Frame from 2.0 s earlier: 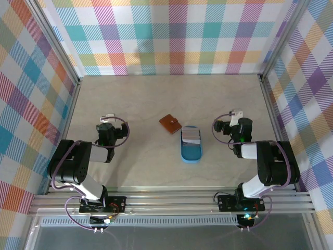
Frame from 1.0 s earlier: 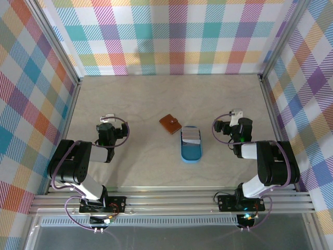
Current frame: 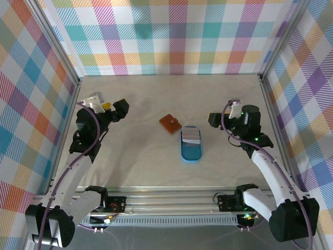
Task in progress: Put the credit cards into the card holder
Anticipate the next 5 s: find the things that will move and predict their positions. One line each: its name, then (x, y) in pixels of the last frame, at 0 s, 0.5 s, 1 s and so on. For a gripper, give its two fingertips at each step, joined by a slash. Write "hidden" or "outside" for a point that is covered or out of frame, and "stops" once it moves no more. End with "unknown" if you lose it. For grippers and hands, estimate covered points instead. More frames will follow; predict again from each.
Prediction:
brown leather card holder: (170, 124) (170, 124) (170, 124) (170, 124) (170, 124) (169, 126) (162, 132) (152, 140) stops
robot's left gripper: (110, 103)/(125, 100) (146, 123)/(155, 117) (161, 123)/(166, 118) (167, 118)/(168, 117) (169, 120)/(169, 120) (167, 124)/(167, 124) (157, 130)/(157, 130) (146, 140)/(146, 139) (138, 142)/(138, 142) (140, 141)/(140, 141) (144, 136)/(144, 136)
robot's right gripper: (210, 115)/(223, 114) (189, 127)/(201, 126) (187, 128)/(199, 126) (184, 125)/(196, 123) (184, 125)/(196, 123) (185, 127)/(196, 124) (176, 129)/(187, 125) (162, 133)/(172, 128) stops

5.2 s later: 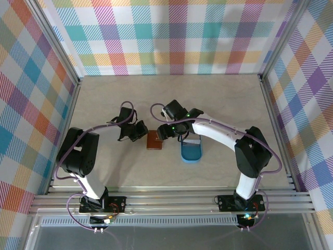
robot's left gripper: (147, 132)/(147, 132) (139, 139)/(146, 135) (136, 145)/(147, 138) (137, 147)/(147, 140) (137, 147)/(146, 141) (136, 150)/(145, 144) (136, 150)/(144, 145) (136, 151)/(144, 145) (136, 152)/(144, 145) (136, 152)/(144, 145) (138, 146)/(145, 141)
robot's right gripper: (162, 136)/(172, 131) (161, 140)/(170, 137) (158, 139)/(167, 137) (155, 138)/(163, 137) (153, 138)/(160, 136) (150, 134)/(157, 132) (155, 135)/(161, 132) (153, 138)/(158, 135) (150, 140)/(157, 136) (152, 140)/(154, 139) (153, 141)/(154, 141)

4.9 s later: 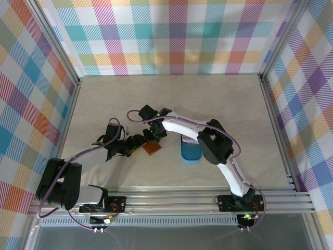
robot's left gripper: (138, 148)/(145, 142) (144, 141)/(144, 140) (146, 142)/(147, 142) (148, 141)/(148, 141) (145, 138)/(146, 137) (135, 142)/(147, 137) (136, 147)/(153, 143) (139, 145)/(156, 144) (140, 143)/(157, 145) stops
robot's right gripper: (152, 140)/(153, 140) (155, 142)/(155, 142) (152, 142)/(152, 142) (159, 138)/(160, 138) (166, 144)/(166, 144) stops

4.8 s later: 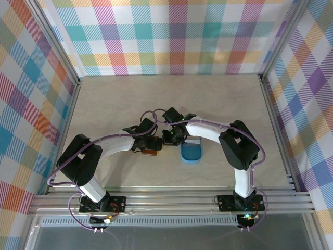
brown leather card holder: (150, 145) (150, 145) (149, 145) (148, 145) (149, 145) (149, 145) (147, 144) (146, 144) (144, 144) stops
robot's left gripper: (141, 143)/(158, 145) (140, 143)/(158, 145) (139, 142)/(156, 145) (137, 139)/(154, 141) (139, 141)/(157, 143) (138, 144)/(156, 146) (136, 141)/(153, 144) (131, 138)/(149, 140) (122, 137)/(141, 140) (117, 138)/(135, 140) (118, 140)/(135, 142)

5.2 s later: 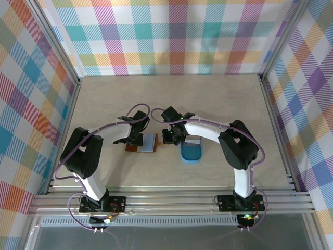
robot's left gripper: (118, 140)/(134, 142) (122, 142)/(138, 142) (122, 142)/(138, 141) (121, 146)/(134, 144) (128, 148)/(137, 146) (127, 143)/(135, 141) (130, 144)/(131, 143) (133, 145)/(133, 145) stops
robot's right gripper: (168, 142)/(169, 142) (167, 140)/(170, 140) (162, 132)/(169, 132) (149, 140)/(156, 139) (149, 141)/(157, 140) (149, 141)/(157, 140) (149, 141)/(157, 140) (149, 142)/(157, 141) stops

